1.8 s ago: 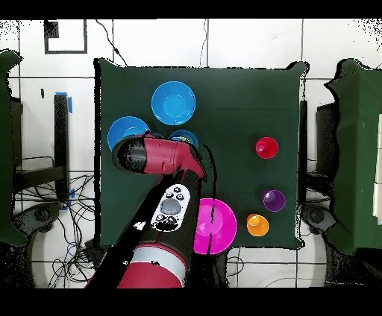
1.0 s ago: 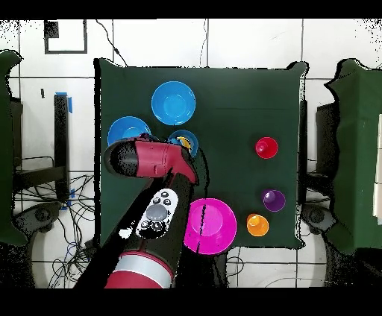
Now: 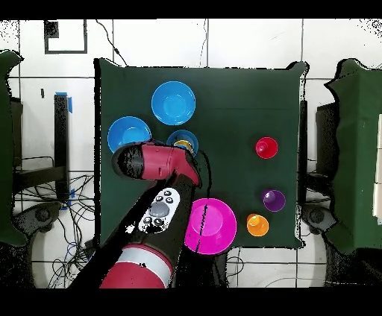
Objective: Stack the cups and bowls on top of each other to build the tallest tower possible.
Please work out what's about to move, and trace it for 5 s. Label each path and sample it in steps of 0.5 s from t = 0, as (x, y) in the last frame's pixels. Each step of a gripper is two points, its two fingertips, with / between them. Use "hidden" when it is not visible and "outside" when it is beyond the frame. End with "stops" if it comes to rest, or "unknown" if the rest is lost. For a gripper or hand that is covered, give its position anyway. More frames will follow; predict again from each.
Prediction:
light blue cup: (177, 153) (176, 155) (177, 155) (183, 150) (184, 148) (182, 149) hidden hidden (181, 153) stops
gripper: (173, 149)/(173, 149) (171, 150)/(171, 150) (172, 150)/(172, 150) (176, 143)/(176, 143) (176, 141)/(176, 141) (173, 141)/(173, 141) (172, 151)/(172, 151) (171, 155)/(171, 155) (173, 150)/(173, 150) stops

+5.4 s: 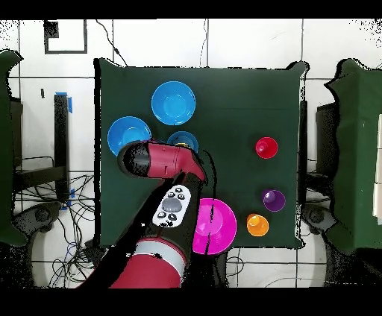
gripper: (172, 149)/(172, 149) (172, 147)/(172, 147) (173, 142)/(173, 142) (170, 139)/(175, 142) (167, 139)/(177, 144) (166, 139)/(177, 144) (163, 138)/(174, 143) (164, 133)/(174, 138) (164, 132)/(175, 137) (163, 134)/(174, 139) (151, 130)/(162, 136)

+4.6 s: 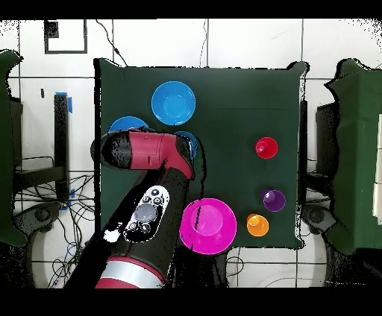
gripper: (162, 134)/(173, 139) (146, 128)/(157, 134) (143, 125)/(154, 131) (136, 130)/(147, 137) (134, 139)/(145, 146) (137, 137)/(147, 143) (140, 143)/(150, 149) (141, 149)/(151, 155) (138, 152)/(147, 158) (138, 157)/(148, 163) (130, 169)/(140, 175)

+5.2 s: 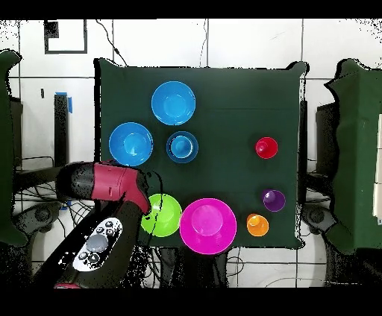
lime green bowl: (161, 215) (161, 215) (161, 215) (161, 215) (161, 216) (163, 217) (165, 215) (164, 208) (161, 193) (161, 168) (163, 152)
gripper: (130, 169)/(140, 176) (136, 177)/(145, 184) (144, 189)/(151, 197) (148, 191)/(155, 199) (154, 191)/(161, 198) (157, 198)/(157, 198) (157, 198)/(157, 198) (152, 190)/(152, 190) (146, 180)/(146, 180) (144, 153)/(144, 153) (144, 136)/(144, 136)

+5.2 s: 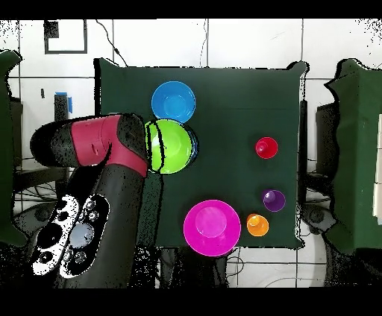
lime green bowl: (164, 147) (175, 130) (176, 116) (168, 114) (167, 117) (174, 117) (176, 117) (174, 118) (172, 121) (172, 123) (174, 130)
gripper: (146, 130)/(146, 130) (158, 110)/(158, 110) (157, 103)/(157, 103) (145, 108)/(145, 108) (145, 113)/(145, 113) (151, 112)/(151, 112) (155, 111)/(155, 111) (151, 113)/(151, 113) (152, 118)/(152, 118) (150, 119)/(150, 119) (152, 125)/(152, 125)

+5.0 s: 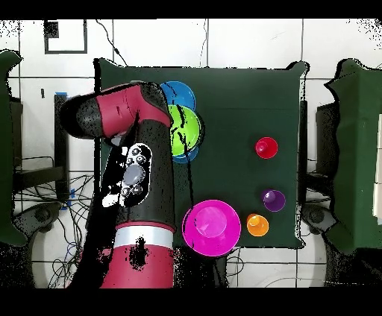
lime green bowl: (174, 130) (178, 144) (178, 148) (178, 148) (180, 145) (183, 146) (184, 148) (185, 149) (185, 149) (186, 144) (186, 144)
gripper: (152, 125)/(152, 125) (156, 141)/(156, 141) (157, 145)/(157, 145) (158, 142)/(158, 142) (160, 141)/(160, 141) (163, 141)/(163, 141) (160, 141)/(171, 142) (159, 142)/(170, 143) (159, 142)/(170, 143) (166, 143)/(166, 143) (166, 143)/(166, 143)

